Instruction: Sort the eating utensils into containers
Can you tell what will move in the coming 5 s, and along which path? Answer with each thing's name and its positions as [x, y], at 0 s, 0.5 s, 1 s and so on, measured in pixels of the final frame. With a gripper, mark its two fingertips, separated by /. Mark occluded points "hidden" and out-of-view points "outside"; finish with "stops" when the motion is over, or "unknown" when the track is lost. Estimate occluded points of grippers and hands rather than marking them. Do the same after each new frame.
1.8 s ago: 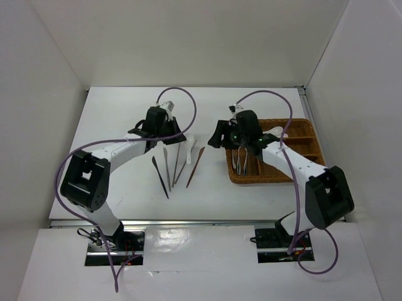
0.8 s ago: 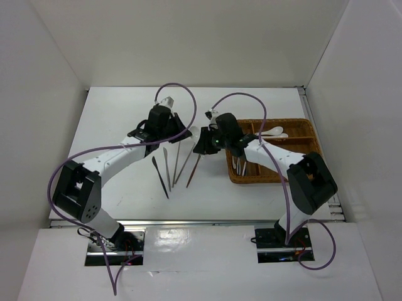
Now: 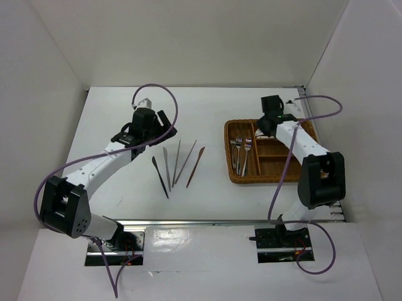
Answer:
black knife: [160, 177] [160, 177] [160, 177] [160, 177] [160, 177] [160, 177] [160, 177] [163, 170] [169, 160] [176, 150] [183, 145]
robot's left gripper: [163, 137]/[176, 131] [162, 144]/[175, 138] [161, 146]/[174, 140] [159, 145]/[173, 140] [153, 151]/[166, 147] [152, 170]/[162, 167] [156, 175]/[163, 172] [161, 174]/[162, 173] [163, 168]/[164, 168] [175, 144]/[176, 144] [183, 142]/[184, 142]
robot's right gripper: [261, 127]/[263, 129] [273, 130]/[274, 132] [270, 130]/[271, 132] [267, 126]/[270, 134] [258, 121]/[265, 127] [247, 131]/[255, 136] [248, 131]/[256, 135] [243, 132]/[252, 136] [219, 135]/[228, 136] [191, 148]/[201, 145] [179, 157]/[189, 151]

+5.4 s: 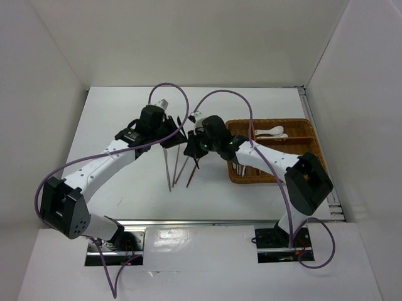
black knife: [188, 142] [227, 131] [262, 138] [280, 144] [280, 148] stops
robot's left gripper: [186, 140]/[187, 140] [168, 139]/[180, 134] [161, 141]/[173, 136] [157, 143]/[170, 138] [154, 150]/[167, 145] [154, 158]/[167, 153] [154, 157]/[166, 153] [154, 159]/[166, 156] [154, 160]/[165, 157] [159, 164]/[169, 162] [161, 168]/[169, 166]
robot's right gripper: [185, 153]/[185, 152] [218, 137]/[219, 137] [273, 140]/[273, 142] [276, 146]/[276, 147] [272, 144]/[274, 152] [271, 133]/[275, 142] [265, 143]/[267, 148] [263, 147]/[265, 150] [266, 147]/[267, 150] [263, 136]/[266, 140] [259, 137]/[262, 140]

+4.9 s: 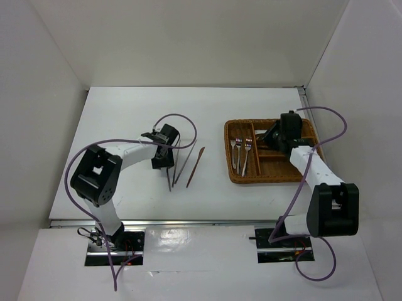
silver knife: [167, 169] [168, 169] [171, 160] [181, 145] [195, 143] [225, 135] [255, 138] [282, 145] [281, 151] stops
robot's left gripper: [160, 168]/[168, 167] [167, 165]/[168, 165] [168, 153]/[169, 153] [180, 141]/[181, 140] [186, 140]/[187, 140] [174, 141]/[185, 136] [165, 149]/[176, 144] [165, 149]/[176, 143] [169, 153]/[180, 149] [187, 161]/[197, 163] [190, 170]/[197, 171]
robot's right gripper: [260, 138]/[263, 141] [248, 138]/[251, 140] [207, 145]/[215, 145] [186, 152]/[195, 148] [179, 155]/[184, 153] [203, 144]/[205, 145] [269, 140]/[269, 141] [277, 145]/[277, 147] [272, 143]/[275, 152] [268, 134]/[273, 142] [268, 136]/[275, 143]

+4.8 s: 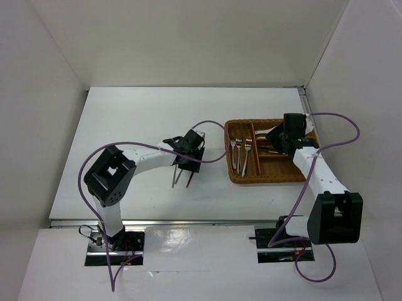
copper knife: [196, 166] [195, 167] [194, 167] [192, 134] [195, 133] [220, 133] [251, 133] [278, 147] stops
robot's left gripper: [190, 168]/[198, 170] [192, 169]/[196, 170] [193, 169]/[194, 169] [191, 136]/[192, 136] [194, 137]/[196, 137] [197, 136]/[199, 135] [167, 136]/[179, 131] [160, 141]/[171, 136] [160, 143]/[172, 138] [162, 146]/[174, 143] [169, 156]/[179, 156]
robot's right gripper: [267, 136]/[274, 144] [271, 134]/[278, 142] [264, 134]/[271, 140] [219, 147]/[230, 147] [196, 143]/[206, 140] [196, 143]/[196, 143] [239, 136]/[240, 136] [277, 146]/[277, 148] [274, 152]/[274, 154] [268, 141]/[273, 151] [255, 132]/[262, 140]

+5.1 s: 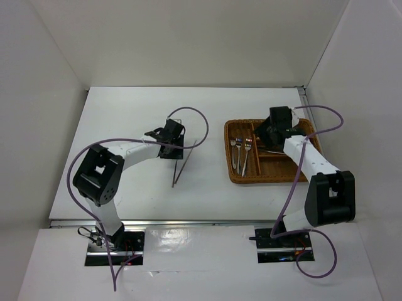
metal chopstick: [177, 164] [176, 164] [176, 162] [179, 139] [183, 138] [194, 134] [262, 131] [281, 156] [283, 164] [283, 166] [283, 169]
robot's left gripper: [170, 157]/[180, 157] [172, 160]/[178, 160] [177, 158]/[177, 158] [179, 133]/[179, 133] [183, 133]/[184, 133] [178, 134]/[186, 131] [160, 135]/[172, 130] [160, 138]/[171, 133] [163, 138]/[174, 135] [173, 144]/[184, 144] [176, 148]/[187, 150]
robot's right gripper: [255, 132]/[262, 140] [254, 132]/[261, 140] [231, 134]/[240, 139] [192, 144]/[201, 143] [181, 144]/[190, 142] [187, 142]/[187, 142] [257, 127]/[258, 127] [279, 163]/[279, 163] [279, 169]/[280, 169] [282, 168]/[282, 169] [279, 164]/[281, 171]

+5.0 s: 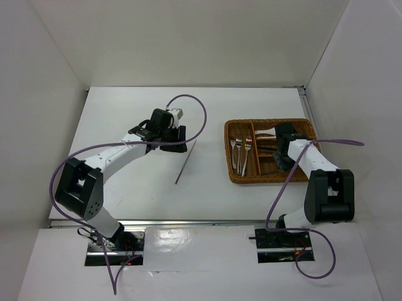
metal chopstick: [186, 162] [186, 162] [186, 162] [187, 161] [190, 139] [197, 133] [217, 131] [267, 142] [284, 168] stops
robot's left gripper: [176, 148]/[187, 150] [181, 160]/[191, 163] [182, 162]/[188, 164] [187, 160]/[187, 160] [189, 139]/[190, 139] [197, 132]/[198, 132] [191, 133]/[200, 131] [167, 134]/[179, 130] [166, 137]/[178, 134] stops
robot's right gripper: [279, 164]/[281, 171] [272, 138]/[276, 145] [261, 134]/[267, 139] [254, 128]/[259, 132] [208, 140]/[218, 139] [192, 144]/[202, 141] [202, 140]/[202, 140] [274, 143]/[274, 143] [282, 169]/[283, 170] [278, 170]/[278, 172] [275, 135]/[284, 151]

